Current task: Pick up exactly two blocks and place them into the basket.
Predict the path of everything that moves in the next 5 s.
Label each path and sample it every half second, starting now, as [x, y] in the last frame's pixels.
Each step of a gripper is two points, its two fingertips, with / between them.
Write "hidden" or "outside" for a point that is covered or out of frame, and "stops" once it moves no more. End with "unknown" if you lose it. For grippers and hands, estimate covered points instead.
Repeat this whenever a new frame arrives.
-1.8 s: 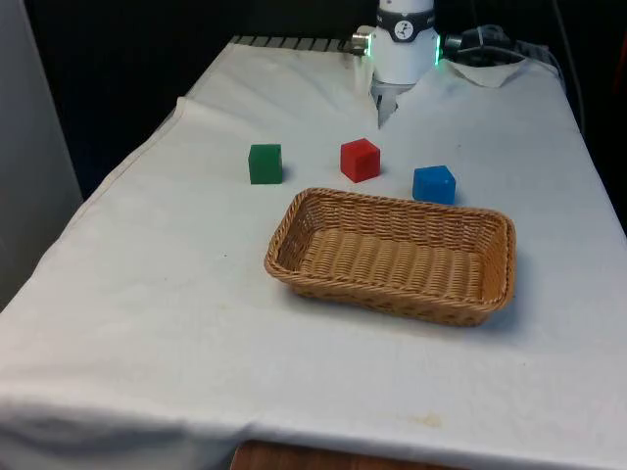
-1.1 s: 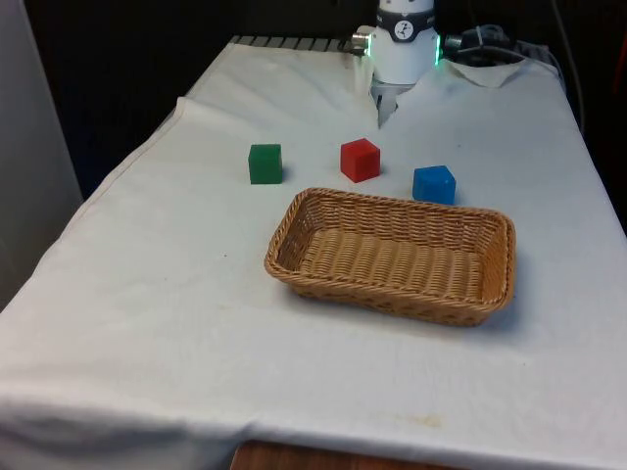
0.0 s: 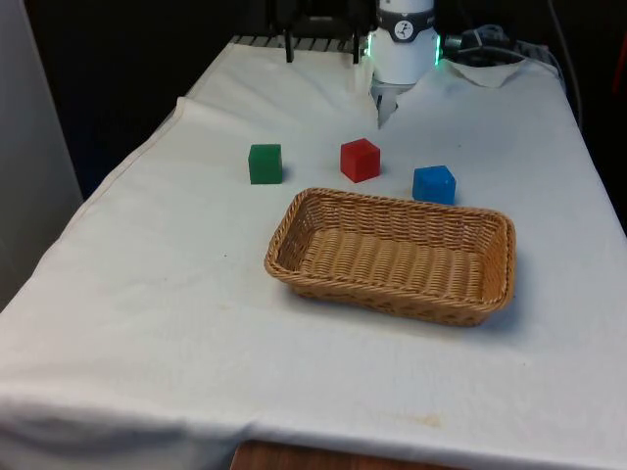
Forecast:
green block: [265, 164] [265, 164] [265, 164] [265, 164] [265, 164] [265, 164] [264, 164] [260, 161] [259, 146] [271, 130] [291, 113]
black two-finger gripper: [290, 62]/[356, 64] [279, 84]/[341, 86] [268, 105]/[327, 108] [254, 122]/[312, 125] [240, 138]/[297, 142] [230, 155]/[286, 159] [236, 165]/[284, 169] [242, 168]/[277, 171] [241, 152]/[278, 155] [253, 137]/[292, 139] [270, 120]/[311, 122]

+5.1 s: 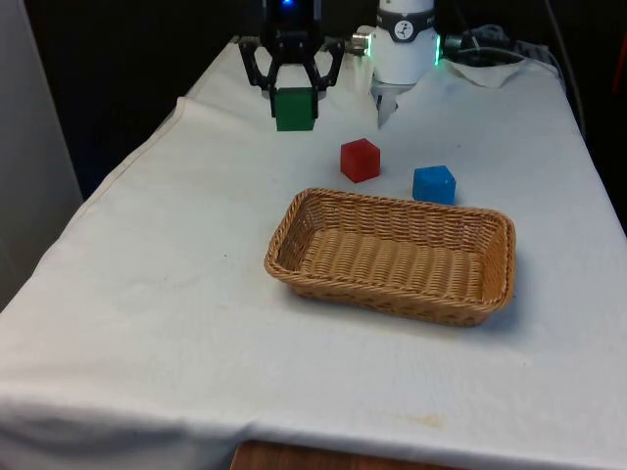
green block: [295, 110] [327, 101] [349, 102] [372, 124] [401, 165] [422, 210] [428, 241] [428, 256] stops
black two-finger gripper: [273, 117]/[315, 118] [306, 110]/[349, 109] [327, 112]/[372, 111] [349, 136]/[396, 134] [378, 176]/[426, 175] [398, 220]/[446, 220] [398, 241]/[455, 241] [392, 235]/[467, 234] [401, 218]/[478, 217] [402, 184]/[479, 181] [402, 145]/[477, 140]

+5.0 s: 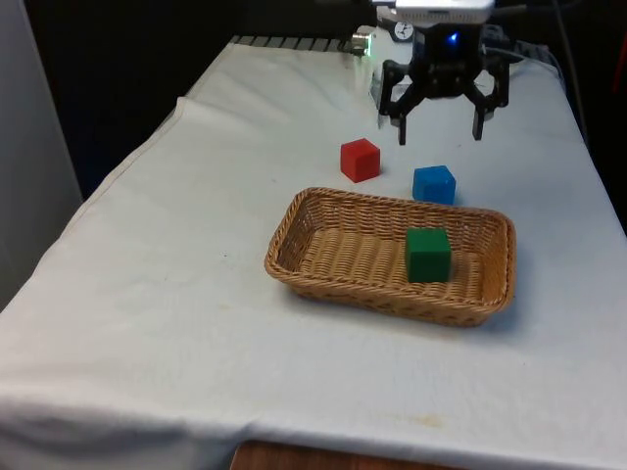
blue block: [434, 186] [434, 186] [434, 186] [434, 186] [434, 186] [434, 186] [436, 179] [439, 169] [430, 151] [416, 134] [404, 130]
black two-finger gripper: [402, 145]/[477, 140] [412, 147]/[484, 142] [423, 149]/[490, 143] [423, 160]/[487, 154] [415, 177]/[477, 170] [407, 193]/[467, 187] [411, 190]/[463, 184] [418, 182]/[459, 178] [409, 165]/[450, 160] [394, 149]/[438, 142] [382, 147]/[427, 140]

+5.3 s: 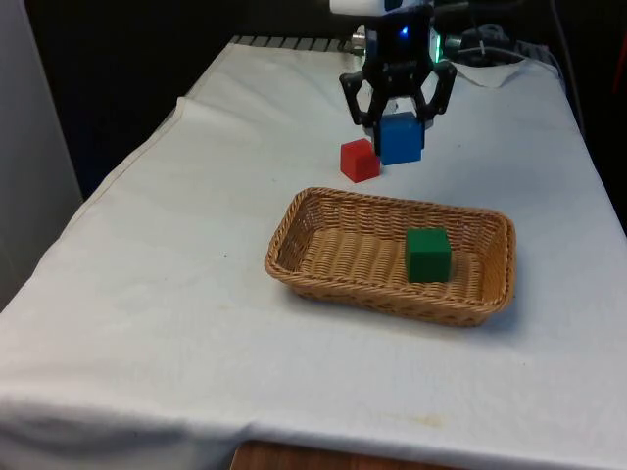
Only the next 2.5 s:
blue block: [400, 138] [381, 164] [362, 194] [356, 222] [358, 233] [358, 233]
black two-finger gripper: [377, 155]/[423, 149] [359, 178]/[404, 175] [339, 207]/[384, 206] [327, 223]/[380, 223] [321, 224]/[387, 223] [321, 196]/[393, 194]

